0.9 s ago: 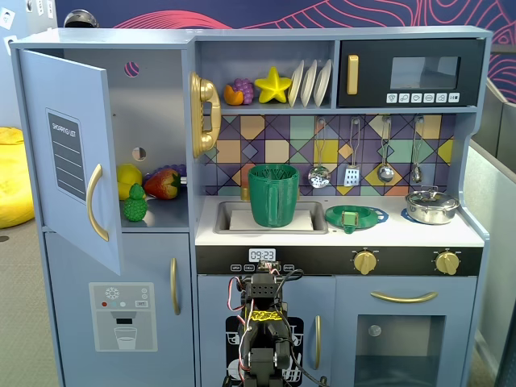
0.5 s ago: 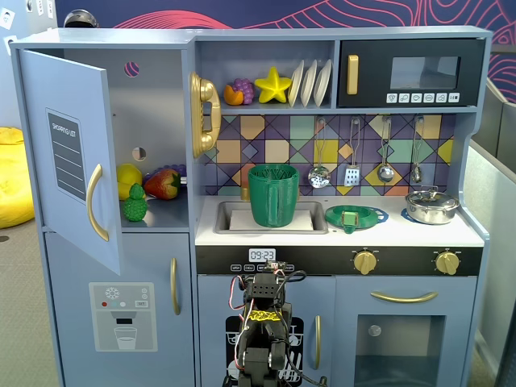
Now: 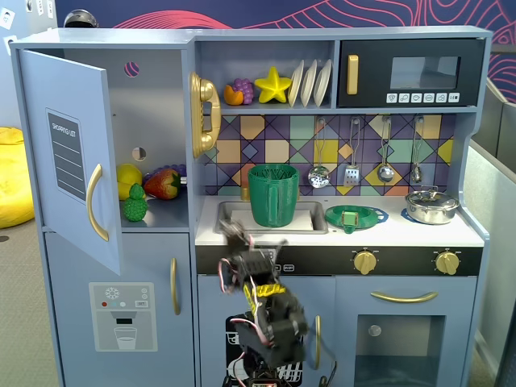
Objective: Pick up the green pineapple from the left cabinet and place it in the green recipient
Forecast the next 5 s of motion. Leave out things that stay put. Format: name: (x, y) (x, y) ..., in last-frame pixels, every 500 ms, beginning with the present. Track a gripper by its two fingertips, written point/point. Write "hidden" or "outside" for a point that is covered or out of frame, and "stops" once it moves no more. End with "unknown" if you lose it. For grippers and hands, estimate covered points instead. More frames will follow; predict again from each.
green toy pineapple: (135, 204) (135, 204) (135, 204) (135, 204) (135, 204) (133, 203) (139, 200) (135, 194) (204, 164) hidden hidden
gripper: (232, 273)/(231, 273) (179, 217)/(159, 222) (155, 197)/(134, 205) (147, 189)/(125, 195) (148, 192)/(127, 198) (143, 194)/(122, 201) (145, 193)/(136, 195) (130, 177)/(123, 181) (218, 161)/(211, 164) (271, 127)/(263, 127) (280, 140)/(274, 141)

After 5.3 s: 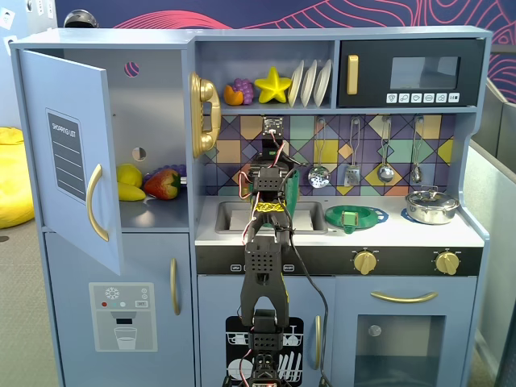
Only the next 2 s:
gripper: (282, 144)/(268, 144) (282, 145)/(265, 145) (277, 227)/(263, 226) (271, 333)/(262, 332) (269, 342)/(260, 341)

